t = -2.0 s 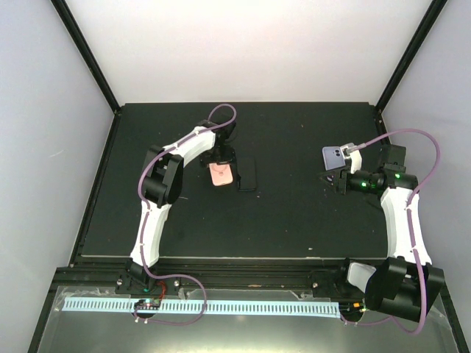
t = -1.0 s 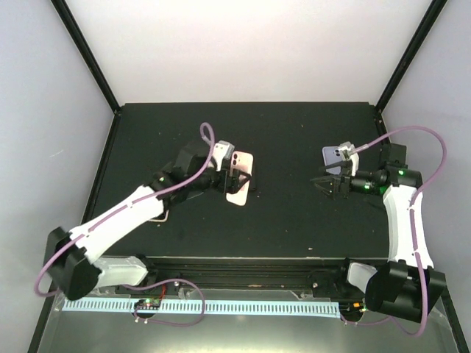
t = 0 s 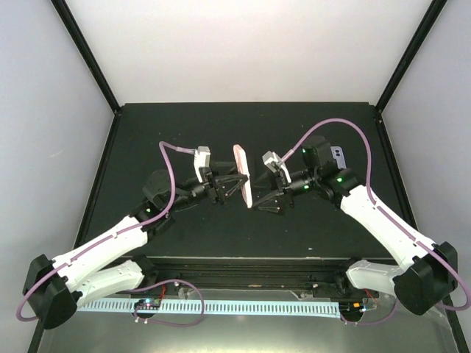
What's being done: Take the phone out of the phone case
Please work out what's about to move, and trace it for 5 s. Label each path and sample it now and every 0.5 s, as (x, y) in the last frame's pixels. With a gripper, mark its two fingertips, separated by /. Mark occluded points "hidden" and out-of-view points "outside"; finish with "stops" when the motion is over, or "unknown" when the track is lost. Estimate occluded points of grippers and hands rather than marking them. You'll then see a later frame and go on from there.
salmon pink phone case: (243, 176) (244, 179) (246, 178) (260, 172) (261, 171) (262, 170) (263, 169) (255, 175) (246, 183) (240, 193) (242, 198)
dark phone with teal edges: (243, 176) (244, 179) (246, 178) (261, 172) (262, 171) (263, 170) (263, 169) (255, 175) (246, 183) (240, 193) (242, 198)
left gripper: (248, 176)/(245, 179) (248, 179)/(245, 182) (249, 179)/(246, 182) (248, 174)/(246, 179) (261, 176)/(258, 182) (262, 167)/(259, 176) (263, 164)/(259, 174) (255, 171)/(251, 179) (245, 179)/(241, 184) (238, 190)/(234, 194) (241, 195)/(237, 198)
right gripper: (254, 183)/(252, 207) (250, 196)/(246, 203) (248, 198)/(246, 203) (256, 193)/(258, 198) (258, 191)/(259, 196) (259, 189)/(261, 195) (261, 188)/(262, 194) (261, 200)/(263, 204) (260, 214)/(263, 219) (260, 224)/(263, 228) (261, 219)/(264, 226)

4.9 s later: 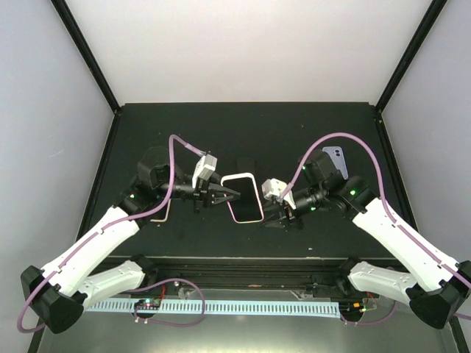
salmon pink phone case: (242, 198) (242, 202) (246, 203) (246, 203) (248, 211) (249, 212) (245, 201) (246, 200) (246, 205) stops
dark phone with teal edges: (242, 198) (242, 202) (246, 203) (246, 203) (248, 211) (249, 212) (245, 201) (246, 200) (246, 205) stops
left gripper: (241, 194)/(237, 198) (241, 198)/(237, 201) (244, 198)/(239, 201) (244, 197)/(239, 200) (247, 205)/(242, 208) (247, 206)/(243, 209) (244, 197)/(240, 200) (245, 195)/(240, 198) (245, 199)/(241, 202) stops

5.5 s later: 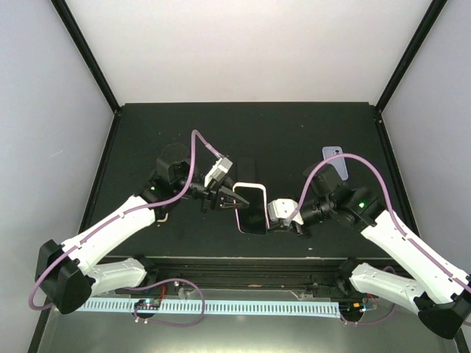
salmon pink phone case: (251, 208) (251, 205) (251, 202) (250, 197) (261, 188) (275, 179) (286, 183) (282, 189) (280, 194) (278, 198) (277, 198)
dark phone with teal edges: (250, 210) (250, 207) (250, 204) (250, 199) (261, 190) (274, 180) (284, 184) (281, 189) (279, 194) (277, 198) (277, 198)
left gripper: (249, 204)/(246, 207) (249, 201)/(245, 204) (249, 198)/(245, 201) (248, 194)/(244, 197) (248, 173)/(244, 178) (247, 150)/(244, 156) (264, 164)/(259, 172) (278, 198)/(273, 202) (281, 198)/(273, 200) (280, 202)/(270, 203) (277, 200)/(268, 201)
right gripper: (268, 226)/(268, 230) (267, 216)/(267, 221) (267, 206)/(268, 211) (267, 202)/(267, 208) (275, 197)/(276, 203) (285, 191)/(286, 197) (293, 194)/(292, 201) (289, 195)/(288, 202) (289, 196)/(288, 201) stops

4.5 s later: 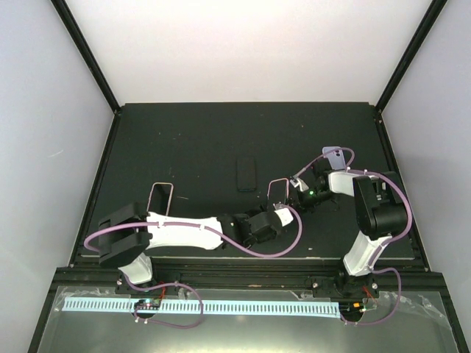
salmon pink phone case: (278, 198) (277, 198) (277, 197) (276, 197) (277, 197) (276, 196) (276, 195) (277, 194) (278, 191) (283, 177) (289, 164)
dark phone with teal edges: (277, 198) (277, 198) (276, 197) (275, 197) (270, 195) (260, 189) (247, 186) (234, 183) (224, 180) stops
left gripper: (280, 202)/(270, 203) (277, 200)/(268, 201) (275, 198)/(266, 200) (273, 197)/(264, 199) (268, 196)/(262, 199) (255, 191)/(252, 196) (245, 190)/(243, 195) (236, 190)/(233, 194) (229, 187)/(227, 192) (235, 177)/(231, 186) (241, 167)/(236, 180)
right gripper: (287, 199)/(287, 204) (286, 198)/(286, 203) (285, 197)/(286, 202) (285, 196)/(285, 201) (284, 196)/(285, 202) (284, 197)/(285, 202) (284, 198)/(285, 203) (284, 198)/(284, 203) (285, 197)/(285, 202) (289, 185)/(290, 190) (293, 174)/(295, 177)

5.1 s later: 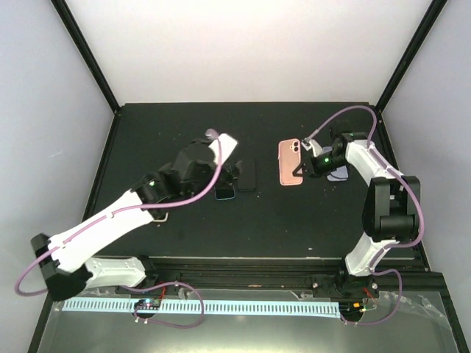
salmon pink phone case: (290, 162) (302, 163) (308, 165) (311, 168) stops
dark phone with teal edges: (224, 182) (224, 182) (224, 182) (224, 182) (224, 182) (223, 180) (224, 171) stops
left gripper: (241, 165)/(236, 179) (229, 169)/(224, 185) (226, 172)/(220, 188) (225, 174)/(223, 188) (218, 179)/(232, 188) (213, 183)/(235, 187) (207, 178)/(228, 181) (192, 185)/(212, 187) (176, 193)/(197, 192) (160, 200)/(182, 197) (156, 202)/(178, 195)
right gripper: (294, 172)/(296, 176) (305, 172)/(307, 175) (311, 170)/(314, 174) (315, 169)/(320, 176) (314, 177)/(322, 192) (317, 176)/(324, 198) (318, 175)/(324, 196) (317, 176)/(324, 196) stops

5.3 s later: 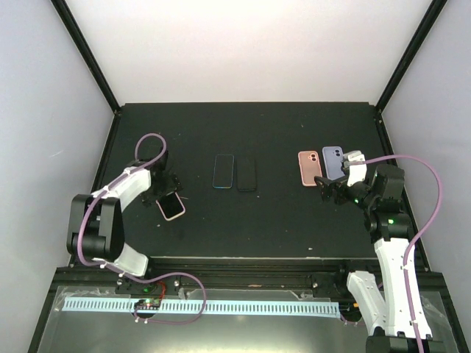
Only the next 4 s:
phone in pale pink case: (167, 201) (167, 201) (167, 201) (166, 201) (172, 197) (192, 177) (208, 159) (206, 159) (203, 157)
left gripper: (155, 202)/(177, 191) (155, 202)/(177, 191) (155, 202)/(177, 191) (154, 202)/(176, 191) (160, 196)/(183, 188) (187, 174)/(202, 172) (218, 154)/(215, 158) (215, 153)/(212, 158) (211, 152)/(208, 157)
right gripper: (315, 178)/(323, 199) (315, 178)/(323, 199) (314, 178)/(323, 199) (314, 178)/(323, 199) (314, 178)/(323, 199) (304, 179)/(315, 198) (265, 181)/(283, 195) (240, 179)/(252, 190) (218, 175)/(223, 184)

